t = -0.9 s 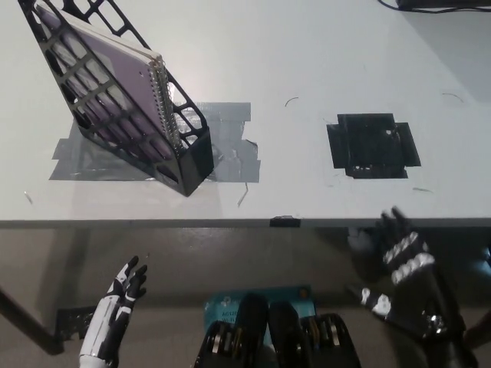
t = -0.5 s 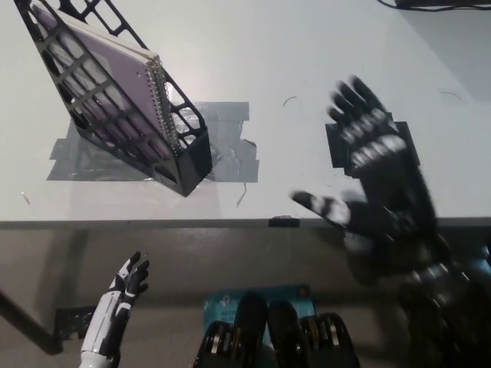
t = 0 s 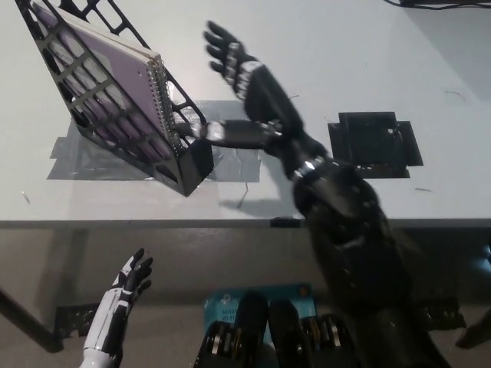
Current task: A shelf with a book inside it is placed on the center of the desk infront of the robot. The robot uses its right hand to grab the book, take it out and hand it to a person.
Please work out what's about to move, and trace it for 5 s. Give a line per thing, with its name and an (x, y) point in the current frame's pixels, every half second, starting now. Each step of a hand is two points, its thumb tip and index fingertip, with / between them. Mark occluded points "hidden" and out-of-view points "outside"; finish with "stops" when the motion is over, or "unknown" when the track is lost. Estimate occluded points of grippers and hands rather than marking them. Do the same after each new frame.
purple spiral notebook: (115, 90) (115, 90) (115, 90) (115, 90) (115, 90) (115, 90) (115, 90) (115, 93) (121, 85) (133, 71) (174, 29)
left robot hand: (150, 270)/(143, 249) (153, 264)/(147, 242) (159, 265)/(154, 237) (163, 258)/(158, 230) (164, 257)/(158, 228) (164, 252)/(159, 224) (165, 253)/(159, 224) (166, 252)/(161, 224) (169, 250)/(164, 222) stops
right robot hand: (173, 128)/(208, 23) (129, 123)/(155, 25) (115, 133)/(136, 36) (117, 143)/(140, 55) (118, 146)/(138, 65) (113, 135)/(135, 58) (108, 134)/(131, 61) (106, 127)/(127, 66) (110, 102)/(139, 58) (128, 79)/(163, 45) (191, 15)/(227, 8)

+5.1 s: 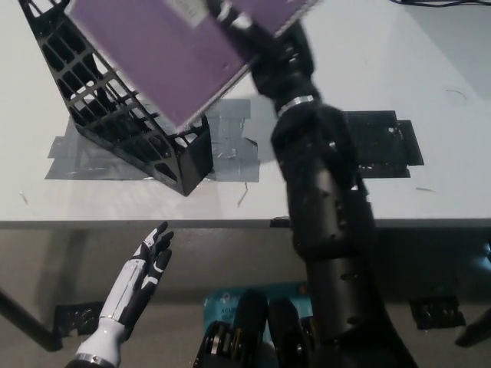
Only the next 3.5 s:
purple spiral notebook: (184, 19) (251, 3) (314, 17) (323, 44) (333, 14) hidden hidden hidden
left robot hand: (170, 250)/(166, 222) (170, 252)/(165, 225) (166, 256)/(162, 229) (162, 260)/(158, 233) (160, 258)/(156, 232) (160, 259)/(156, 233) (159, 260)/(155, 234) (159, 264)/(156, 242)
right robot hand: (206, 0)/(242, 0) (306, 0)/(331, 0) (362, 14)/(376, 17) (344, 45)/(351, 55) (333, 57)/(352, 63) (354, 62)/(381, 41) (387, 233)/(393, 172) (367, 301)/(373, 241)

